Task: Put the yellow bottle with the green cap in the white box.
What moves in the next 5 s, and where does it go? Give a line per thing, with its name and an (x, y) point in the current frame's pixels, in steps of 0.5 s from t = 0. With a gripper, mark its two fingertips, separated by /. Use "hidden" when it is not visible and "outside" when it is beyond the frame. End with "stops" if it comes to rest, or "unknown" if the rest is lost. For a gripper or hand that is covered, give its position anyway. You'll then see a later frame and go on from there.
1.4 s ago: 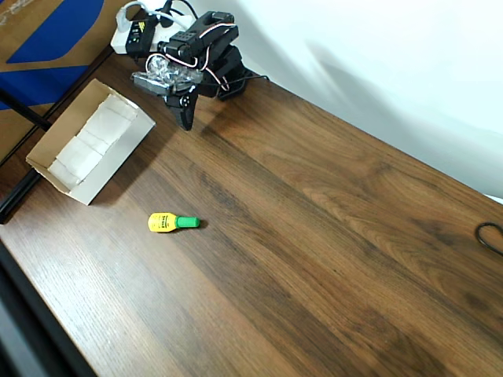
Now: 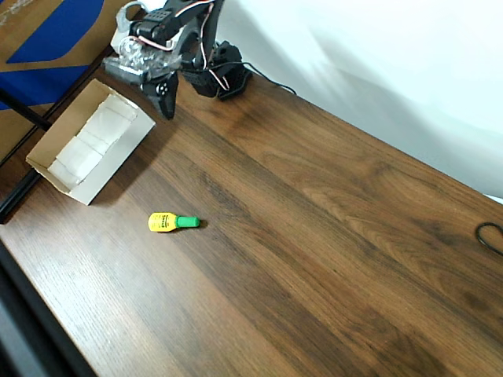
yellow bottle with green cap: (171, 222) (171, 222) (171, 222) (171, 222) (171, 222) (171, 223) (169, 223) (164, 221) (144, 209) (100, 173) (74, 141)
gripper: (134, 132)/(134, 132) (139, 161)/(139, 161) (139, 190)/(139, 190) (127, 217)/(133, 215) (142, 231)/(149, 227) (146, 241)/(160, 234) (148, 253)/(161, 243) (140, 251)/(145, 247) (112, 235)/(119, 233) (49, 173)/(59, 176) (21, 133)/(31, 138)

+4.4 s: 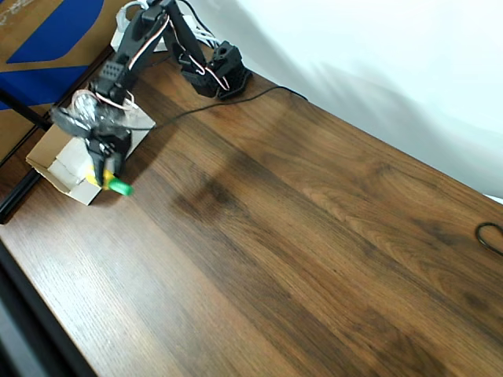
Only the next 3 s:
yellow bottle with green cap: (106, 181) (75, 145) (71, 128) (78, 140) (75, 162) (68, 169) (67, 170)
gripper: (59, 186)/(69, 188) (25, 139)/(36, 144) (18, 109)/(27, 115) (20, 109)/(33, 117) (26, 112)/(26, 112) (64, 121)/(64, 121) (111, 109)/(111, 109)

